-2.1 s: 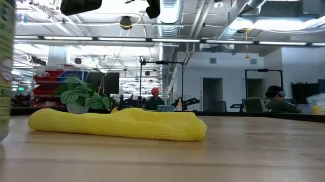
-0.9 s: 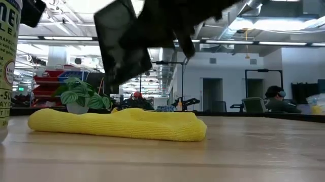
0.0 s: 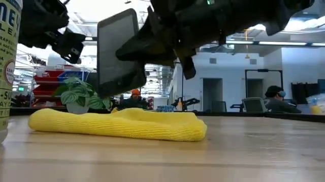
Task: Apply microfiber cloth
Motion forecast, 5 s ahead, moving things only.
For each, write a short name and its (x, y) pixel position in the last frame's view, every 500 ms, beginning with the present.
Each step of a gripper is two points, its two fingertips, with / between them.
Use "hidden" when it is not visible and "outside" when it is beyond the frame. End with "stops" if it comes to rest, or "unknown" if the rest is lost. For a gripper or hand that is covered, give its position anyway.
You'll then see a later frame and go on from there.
yellow microfiber cloth: (122, 124) (122, 124) (122, 124) (122, 124) (122, 124) (121, 125) (119, 124) (118, 124) (118, 124) (134, 124) (196, 89)
black smartphone: (120, 54) (129, 58) (134, 67) (133, 77) (132, 77) (131, 79) (129, 79) (120, 74) (108, 73) (104, 78) (104, 78)
left gripper: (52, 41)/(61, 36) (90, 54)/(88, 57) (112, 70)/(109, 73) (113, 91)/(120, 85) (118, 105)/(124, 95) (120, 109)/(123, 102) (120, 111)/(121, 106) (112, 100)/(114, 96) (98, 90)/(101, 87) (91, 95)/(94, 92) (91, 93)/(94, 91)
right gripper: (116, 55)/(122, 54) (125, 60)/(131, 59) (130, 72)/(135, 71) (127, 85)/(133, 83) (124, 85)/(131, 83) (125, 89)/(138, 85) (140, 79)/(155, 82) (132, 67)/(148, 76) (102, 83)/(121, 88) (114, 116)/(125, 115) (168, 60)/(175, 61)

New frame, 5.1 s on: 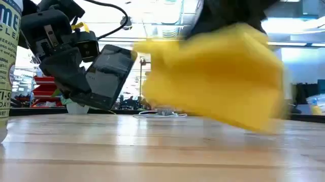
yellow microfiber cloth: (213, 78) (148, 53) (142, 72) (149, 66) (161, 76) (193, 85) (167, 79) (187, 73) (214, 68) (187, 69) (171, 60)
black smartphone: (104, 77) (107, 79) (115, 71) (118, 62) (123, 59) (131, 53) (135, 46) (137, 46) (137, 42) (138, 42) (136, 44)
yellow-labelled cleaner bottle: (6, 68) (6, 68) (6, 68) (5, 68) (5, 67) (4, 66) (4, 66) (4, 66) (3, 66) (3, 65) (1, 62)
left gripper: (91, 93)/(94, 90) (102, 94)/(105, 91) (113, 80)/(115, 83) (116, 72)/(118, 75) (120, 68)/(121, 72) (126, 64)/(126, 67) (131, 58)/(131, 60) (133, 59)/(132, 61) (133, 55)/(132, 56) (137, 55)/(136, 56) (135, 56)/(134, 58)
right gripper: (183, 40)/(189, 43) (130, 26)/(136, 29) (118, 53)/(124, 54) (117, 47)/(123, 49) (132, 55)/(138, 56) (146, 55)/(152, 56) (134, 46)/(140, 48) (159, 47)/(165, 48) (181, 38)/(187, 39) (151, 43)/(156, 44) (129, 42)/(135, 42)

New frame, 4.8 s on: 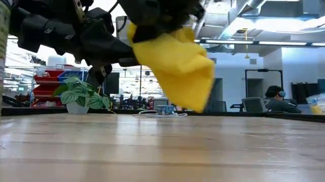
yellow microfiber cloth: (175, 64) (165, 54) (179, 57) (210, 68) (216, 112) (219, 114) (219, 114) (219, 114) (219, 115) (223, 115) (222, 121)
black smartphone: (138, 41) (133, 48) (131, 50) (132, 48) (133, 44) (128, 43) (133, 42) (144, 48) (162, 66) (171, 74) (174, 75)
left gripper: (138, 54)/(137, 56) (131, 60)/(130, 62) (127, 62)/(127, 64) (126, 62)/(126, 64) (127, 60)/(126, 62) (121, 61)/(121, 63) (123, 64)/(124, 63) (115, 70)/(119, 68) (91, 81)/(104, 81) (120, 108)/(129, 101) (150, 104)/(156, 99)
right gripper: (133, 42)/(139, 43) (123, 41)/(128, 42) (134, 48)/(140, 48) (161, 61)/(166, 60) (145, 108)/(153, 108) (142, 26)/(157, 37) (134, 34)/(144, 38) (135, 47)/(141, 46) (151, 67)/(156, 65) (158, 75)/(163, 73) (161, 77)/(166, 75)

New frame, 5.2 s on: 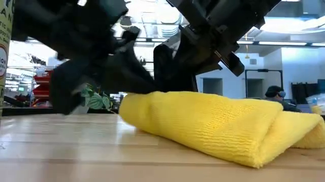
yellow microfiber cloth: (219, 124) (221, 125) (224, 119) (226, 104) (225, 93) (216, 93) (202, 100) (196, 127) (194, 134) (155, 131) (143, 133)
black smartphone: (176, 76) (176, 76) (177, 77) (177, 77) (177, 76) (177, 77) (180, 79) (184, 75) (166, 69) (166, 72) (184, 13)
yellow-labelled cleaner bottle: (2, 61) (9, 75) (13, 83) (13, 83) (13, 83) (13, 83) (13, 83) (11, 81) (9, 78) stops
left gripper: (152, 93)/(159, 90) (144, 120)/(150, 116) (154, 124)/(157, 118) (175, 101)/(176, 94) (174, 91)/(176, 84) (168, 94)/(169, 88) (160, 112)/(159, 106) (127, 84)/(133, 78) (98, 119)/(104, 112) (114, 116)/(120, 111) (104, 86)/(112, 85)
right gripper: (162, 78)/(167, 76) (163, 79)/(167, 77) (164, 80)/(168, 78) (165, 80)/(169, 78) (164, 80)/(169, 77) (165, 80)/(170, 78) (168, 83)/(173, 80) (173, 77)/(178, 75) (154, 69)/(160, 67) (155, 75)/(161, 73) (176, 4)/(182, 4)

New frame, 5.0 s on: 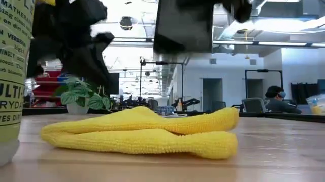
yellow microfiber cloth: (143, 133) (143, 133) (143, 133) (143, 133) (143, 133) (143, 133) (146, 132) (148, 91) (153, 67) (145, 69) (160, 68)
black smartphone: (184, 13) (166, 2) (140, 24) (135, 36) (138, 42) (136, 46) (129, 49) (132, 41) (134, 36) (134, 35) (136, 34)
left gripper: (104, 86)/(112, 85) (96, 64)/(111, 53) (105, 55)/(103, 58) (132, 50)/(122, 55) (138, 53)/(132, 55) (135, 55)/(133, 56) (128, 56)/(127, 58) (131, 49)/(130, 51) (134, 44)/(133, 47) stops
right gripper: (176, 4)/(182, 4) outside (132, 27)/(137, 27) (133, 33)/(139, 33) (146, 49)/(151, 56) (138, 85)/(147, 92) (118, 122)/(125, 121) (124, 72)/(130, 72) (132, 43)/(137, 44) (126, 43)/(131, 43) (139, 46)/(144, 46)

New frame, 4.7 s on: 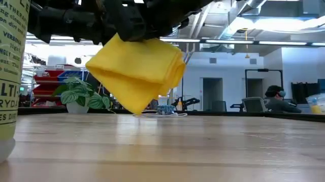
yellow microfiber cloth: (137, 69) (151, 69) (148, 72) (163, 70) (161, 59) (160, 48) (159, 37) (154, 30) (153, 24) (172, 39) (185, 35)
black smartphone: (135, 34) (135, 34) (137, 31) (141, 27) (141, 26) (142, 25) (142, 24) (139, 30) (138, 30) (140, 33) (140, 31)
yellow-labelled cleaner bottle: (7, 76) (7, 76) (6, 76) (5, 73) (3, 68) (1, 63) stops
left gripper: (135, 43)/(134, 45) (136, 43)/(135, 45) (138, 39)/(137, 41) (142, 33)/(141, 35) (143, 31)/(142, 34) (144, 29)/(143, 32) (143, 32)/(142, 35) (140, 42)/(138, 44) (138, 41)/(137, 43) (139, 41)/(138, 43) (140, 38)/(138, 40)
right gripper: (120, 42)/(125, 42) (132, 45)/(137, 45) (128, 44)/(133, 44) (139, 42)/(144, 41) (141, 34)/(146, 34) (143, 27)/(148, 27) (141, 18)/(147, 20) (126, 13)/(133, 15) (133, 9)/(139, 11) (145, 22)/(151, 24) (152, 31)/(158, 31)

